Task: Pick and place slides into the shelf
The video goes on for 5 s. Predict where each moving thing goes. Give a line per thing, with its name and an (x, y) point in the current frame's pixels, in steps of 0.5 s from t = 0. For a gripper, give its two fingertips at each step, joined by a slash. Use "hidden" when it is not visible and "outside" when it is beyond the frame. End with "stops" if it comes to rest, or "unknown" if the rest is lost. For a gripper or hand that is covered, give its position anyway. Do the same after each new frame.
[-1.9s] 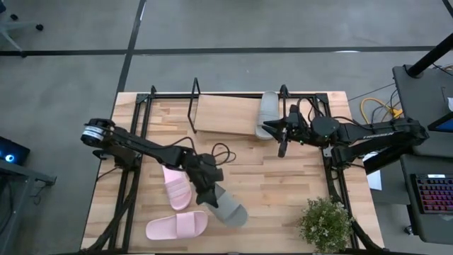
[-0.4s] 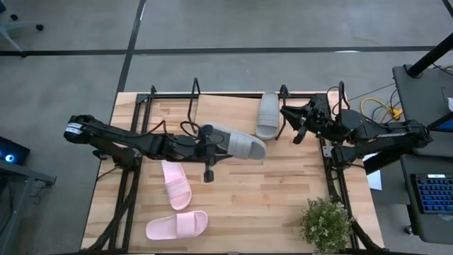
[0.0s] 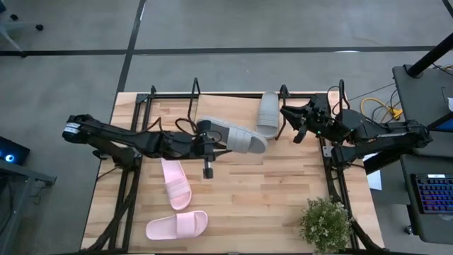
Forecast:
gray slide sandal: (232, 135) (232, 147) (230, 153) (228, 148) (227, 143) (225, 138) stops
robot's left gripper: (231, 149)/(231, 149) (227, 154)/(227, 154) (220, 156)/(220, 156) (217, 141)/(217, 141) (218, 136)/(218, 136) stops
robot's right gripper: (280, 109)/(281, 107) (280, 110)/(281, 108) (274, 115)/(276, 113) (269, 118)/(270, 114) (269, 125)/(270, 119) (258, 131)/(261, 112) (247, 136)/(248, 119) (242, 144)/(239, 130) (245, 138)/(243, 123) (261, 155)/(257, 141) (255, 155)/(249, 144)

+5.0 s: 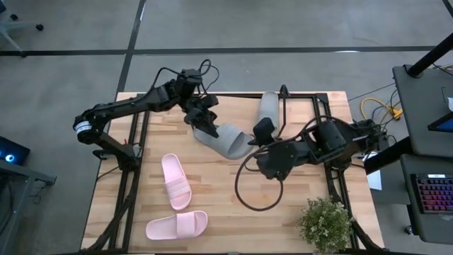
gray slide sandal: (224, 140) (222, 142) (221, 142) (220, 142) (221, 140) (222, 136) (226, 128) (232, 120) (236, 113) (240, 110) (246, 103)
robot's left gripper: (217, 136)/(217, 136) (214, 138)/(214, 138) (213, 138)/(213, 138) (213, 139)/(213, 139) (214, 137)/(213, 137) (218, 132)/(215, 132) (220, 117)/(217, 117) (218, 97)/(216, 99) (190, 55)/(191, 63) (163, 53)/(167, 61) (171, 56)/(175, 64)
robot's right gripper: (255, 155)/(249, 144) (245, 159)/(240, 150) (240, 156)/(236, 149) (239, 154)/(238, 153) (239, 152)/(238, 151) (239, 148)/(238, 147) (243, 143)/(243, 142) (247, 136)/(246, 135) (248, 130)/(248, 129) (248, 122)/(248, 121) (250, 117)/(251, 117)

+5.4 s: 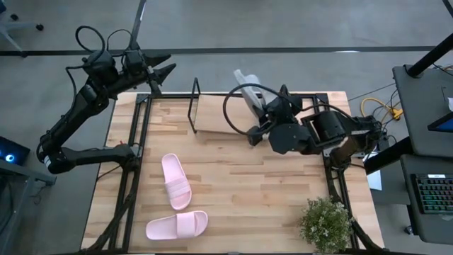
gray slide sandal: (252, 96) (256, 91) (257, 88) (256, 92) (254, 96) (250, 100) (248, 107) (242, 111) (242, 112) (246, 112) (248, 113)
robot's left gripper: (171, 56)/(175, 64) (172, 59)/(176, 66) (172, 59)/(176, 67) (172, 60)/(176, 68) (172, 60)/(177, 68) (172, 60)/(176, 68) (173, 61)/(177, 69) (173, 64)/(177, 71) stops
robot's right gripper: (255, 105)/(256, 104) (256, 101)/(257, 101) (256, 103)/(257, 102) (255, 108)/(255, 108) (249, 113)/(249, 113) (248, 118)/(248, 117) (247, 125)/(247, 124) (242, 130)/(242, 129) (240, 133)/(241, 132) (244, 131)/(244, 130) (245, 132)/(245, 131)

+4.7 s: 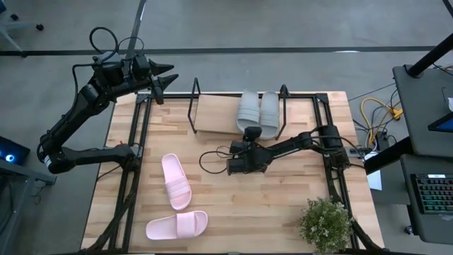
robot's right gripper: (245, 130)/(245, 129) (245, 132)/(245, 131) (245, 131)/(245, 131) (245, 136)/(246, 133) (244, 137)/(245, 132) (243, 139)/(246, 132) (244, 140)/(247, 131) (229, 158)/(232, 147) (207, 151)/(207, 141) (226, 124)/(226, 124) (259, 126)/(259, 126)

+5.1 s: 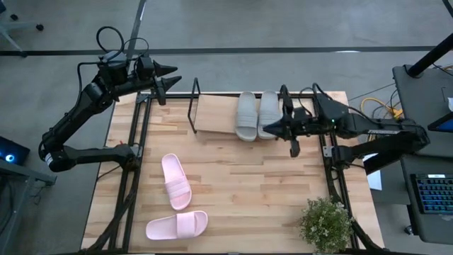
robot's left gripper: (177, 69)/(181, 76) (177, 69)/(181, 76) (187, 88)/(188, 94) (183, 103)/(184, 109) (179, 123)/(180, 129) (175, 146)/(176, 151) (170, 162)/(172, 167) (166, 175)/(169, 180) (169, 173)/(172, 181) (169, 175)/(170, 184) (174, 179)/(175, 186)
robot's right gripper: (263, 129)/(263, 129) (276, 137)/(276, 137) (282, 136)/(282, 136) stops

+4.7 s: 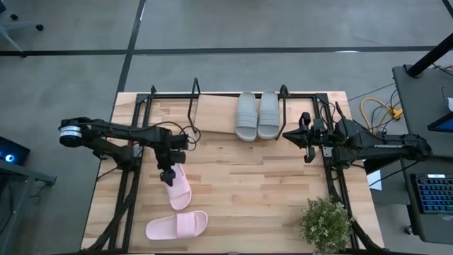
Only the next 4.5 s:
pink slide sandal: (176, 182) (176, 182) (177, 181) (180, 175) (185, 157) (191, 141) (199, 126) (207, 111) (216, 99) (221, 94)
robot's left gripper: (171, 177)/(172, 185) (174, 180)/(174, 186) (173, 188)/(173, 188) (175, 183)/(175, 183) (185, 164)/(185, 164) (189, 152)/(189, 152) (200, 133)/(200, 133) (209, 121)/(209, 121) (216, 107)/(216, 107) (221, 103)/(221, 103)
robot's right gripper: (282, 134)/(282, 134) (282, 133)/(282, 133) (282, 133)/(282, 133) (282, 133)/(282, 133) (283, 132)/(283, 132) (284, 131)/(284, 131) (285, 124)/(285, 124) (288, 120)/(288, 118) (287, 121)/(287, 114) (277, 117)/(278, 109)

